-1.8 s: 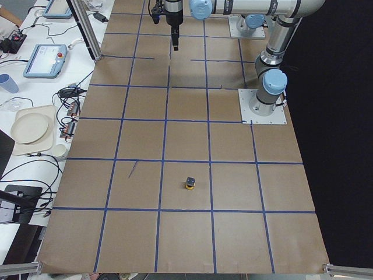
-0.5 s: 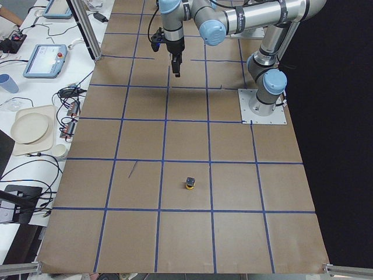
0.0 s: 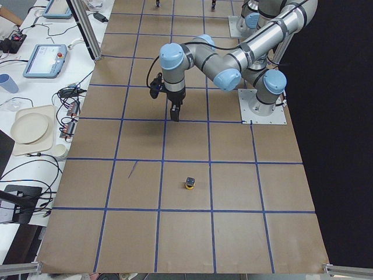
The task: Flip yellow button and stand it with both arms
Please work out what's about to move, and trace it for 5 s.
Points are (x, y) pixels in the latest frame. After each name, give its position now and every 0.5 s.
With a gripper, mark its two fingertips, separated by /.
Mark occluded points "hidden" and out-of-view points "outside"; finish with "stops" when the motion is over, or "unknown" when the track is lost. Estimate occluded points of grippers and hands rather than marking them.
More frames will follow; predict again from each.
yellow button with black body: (190, 183) (190, 183) (190, 183) (190, 183) (190, 183) (189, 182) (188, 180) (186, 165) hidden hidden hidden
robot's left gripper: (177, 121)/(181, 105) (178, 159)/(182, 142) (184, 186)/(188, 168) (187, 190)/(191, 173) (191, 191)/(194, 174) (191, 187)/(193, 178) (190, 180)/(192, 174) (185, 142)/(186, 136) (177, 86)/(179, 80) (172, 50)/(173, 44) (173, 25)/(172, 18)

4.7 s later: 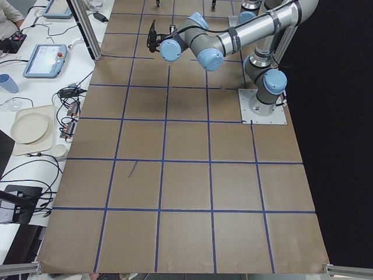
robot's left gripper: (172, 42)/(173, 36) (175, 16)/(174, 9) outside outside outside outside outside outside outside outside (182, 19)/outside

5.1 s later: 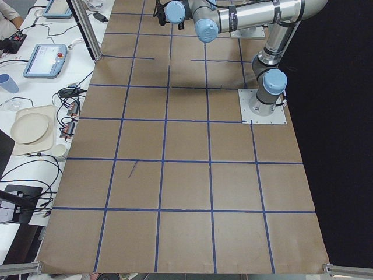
robot's left gripper: (182, 23)/(179, 4) (173, 49)/(174, 35) (167, 55)/(167, 45) (176, 56)/(176, 45) stops
robot's right gripper: outside outside outside outside outside outside (182, 2)/outside (183, 2)/outside (184, 2)/outside outside outside

